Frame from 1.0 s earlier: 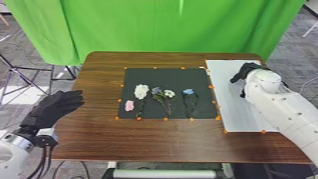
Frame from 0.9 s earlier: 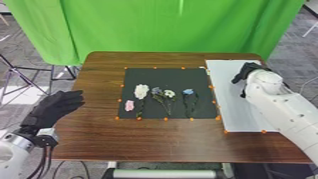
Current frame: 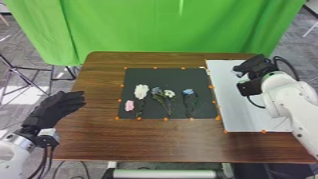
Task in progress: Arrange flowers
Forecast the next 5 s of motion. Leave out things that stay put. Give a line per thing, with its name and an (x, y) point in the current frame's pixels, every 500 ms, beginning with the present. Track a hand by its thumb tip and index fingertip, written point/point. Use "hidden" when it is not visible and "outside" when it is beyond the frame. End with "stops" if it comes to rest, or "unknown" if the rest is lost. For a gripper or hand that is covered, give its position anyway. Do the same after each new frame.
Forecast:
light blue flower head: (238, 72) (233, 84) (218, 94) (209, 97) (204, 99) stops
left robot hand: (62, 92)/(83, 92) (65, 91)/(86, 91) (67, 90)/(88, 91) (67, 91)/(89, 91) (67, 91)/(89, 91) (66, 90)/(89, 89) (65, 89)/(88, 89) (60, 86)/(82, 84) (54, 81)/(75, 79) (51, 73)/(68, 57) (47, 74)/(66, 60)
right robot hand: (239, 75)/(234, 69) (235, 86)/(229, 80) (221, 97)/(216, 91) (212, 100)/(208, 94) (207, 102)/(202, 96) (206, 105)/(200, 97) (205, 105)/(198, 95) (228, 94)/(218, 82) (257, 81)/(243, 66) (279, 74)/(252, 54) (285, 74)/(258, 48)

